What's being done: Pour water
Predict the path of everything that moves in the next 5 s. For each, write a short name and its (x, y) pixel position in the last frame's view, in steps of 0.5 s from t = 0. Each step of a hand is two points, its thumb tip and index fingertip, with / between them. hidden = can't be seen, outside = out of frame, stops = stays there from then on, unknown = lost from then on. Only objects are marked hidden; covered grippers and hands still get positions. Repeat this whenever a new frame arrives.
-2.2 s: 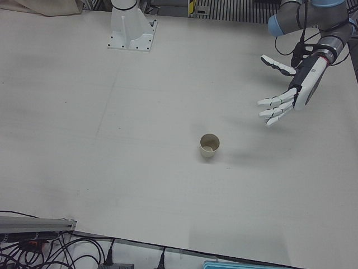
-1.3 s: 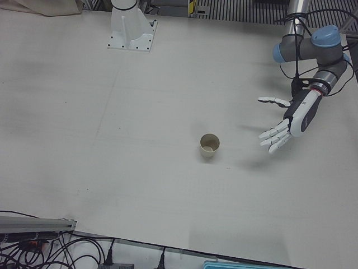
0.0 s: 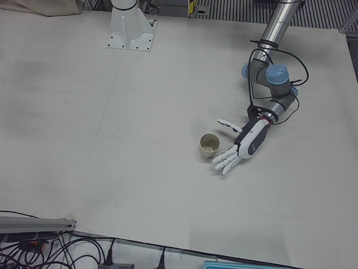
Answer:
beige cup: (209, 146) (209, 146) (209, 146) (209, 144) (209, 143) (206, 143) (205, 143) (206, 143) (204, 141) (202, 140) (201, 139)
right robot hand: (218, 120)/(213, 161) (212, 125)/(206, 164) (206, 129)/(201, 165) (204, 129)/(199, 157) (202, 129)/(197, 149) (202, 132)/(194, 146) (203, 133)/(193, 146) (204, 131)/(194, 147) (202, 129)/(192, 146) (199, 127)/(190, 144) (198, 126)/(188, 143)

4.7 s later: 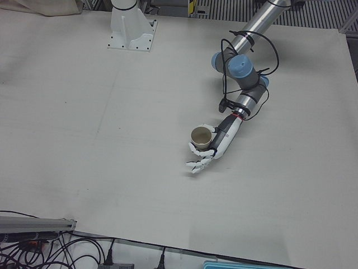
beige cup: (201, 139) (200, 138) (199, 138) (197, 138) (195, 137) (189, 136) (173, 130) (158, 124) (140, 116) (121, 107) (108, 101)
right robot hand: (199, 127)/(189, 143) (197, 126)/(188, 143) (196, 126)/(186, 142) (194, 125)/(184, 142) (192, 125)/(182, 141) (186, 123)/(176, 139) (171, 118)/(160, 134) (156, 113)/(145, 128) (138, 105)/(126, 118) (120, 97)/(108, 108) (108, 91)/(95, 102)

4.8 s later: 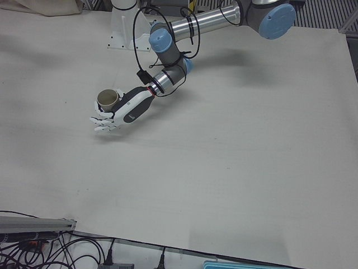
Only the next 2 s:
beige cup: (109, 101) (107, 100) (106, 99) (123, 105) (134, 109)
right robot hand: (109, 91)/(96, 102) (107, 90)/(95, 101) (106, 89)/(94, 99) (123, 95)/(111, 105) (133, 99)/(121, 109)

